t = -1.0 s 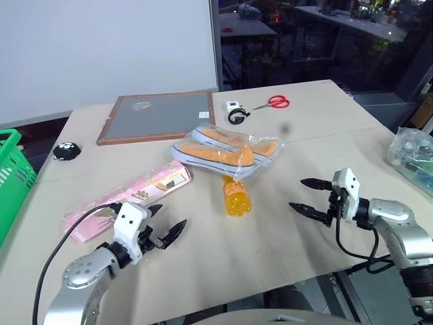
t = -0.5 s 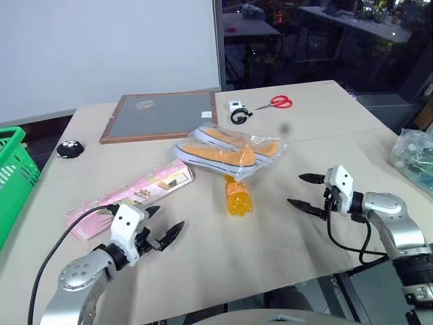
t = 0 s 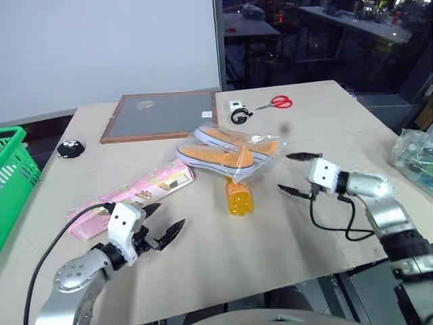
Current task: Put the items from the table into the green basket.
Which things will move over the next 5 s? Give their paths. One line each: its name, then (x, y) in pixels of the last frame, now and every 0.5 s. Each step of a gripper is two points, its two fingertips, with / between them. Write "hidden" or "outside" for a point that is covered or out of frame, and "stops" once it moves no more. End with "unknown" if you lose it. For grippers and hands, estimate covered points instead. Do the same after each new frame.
orange shoes in clear plastic bag: (229, 152) (229, 152) (229, 145) (251, 123) (365, 100) (359, 115) stops
long pink box: (131, 199) (131, 199) (131, 199) (131, 199) (131, 199) (131, 199) (131, 199) (135, 194) (110, 123) hidden hidden
orange soda bottle with blue cap: (237, 190) (237, 190) (241, 189) (245, 188) stops
left gripper: (162, 204)/(185, 219) (159, 195)/(181, 216) (161, 187)/(184, 209) (161, 162)/(186, 184) (166, 160)/(192, 180) (181, 171)/(205, 190) (129, 184)/(154, 189) (115, 200)/(131, 207) (85, 144)/(93, 146) outside outside
right gripper: (286, 156)/(277, 185) (260, 151)/(260, 175) (260, 147)/(262, 155) (274, 102)/(275, 112) (346, 98)/(338, 113) (301, 129)/(290, 154) (302, 158)/(305, 182) (303, 165)/(302, 190) (298, 156)/(297, 182) (290, 134)/(294, 162) (290, 131)/(293, 159)

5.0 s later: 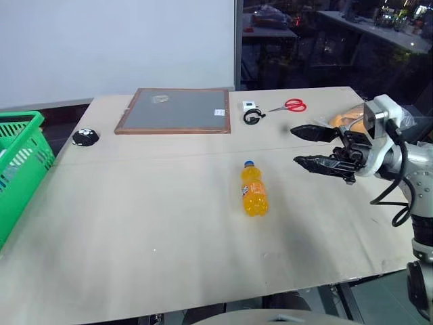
orange soda bottle with blue cap: (248, 188) (248, 188) (248, 188) (241, 185) (224, 176) (207, 168) (190, 163) (154, 152) (14, 118) hidden hidden
left gripper: outside (191, 164)/(212, 179) (198, 182)/(220, 195) (167, 175)/(189, 192) (167, 167)/(189, 177) (166, 158)/(188, 162) (178, 150)/(199, 148) (152, 140)/(168, 134) (24, 122)/(31, 111) outside outside
right gripper: (290, 131)/(293, 159) (295, 137)/(294, 164) (283, 156)/(273, 176) (249, 163)/(231, 178) (235, 161)/(219, 182) (221, 160)/(207, 186) (207, 155)/(193, 188) (210, 148)/(198, 183) (236, 141)/(232, 174) (233, 136)/(230, 173) (231, 132)/(230, 171)

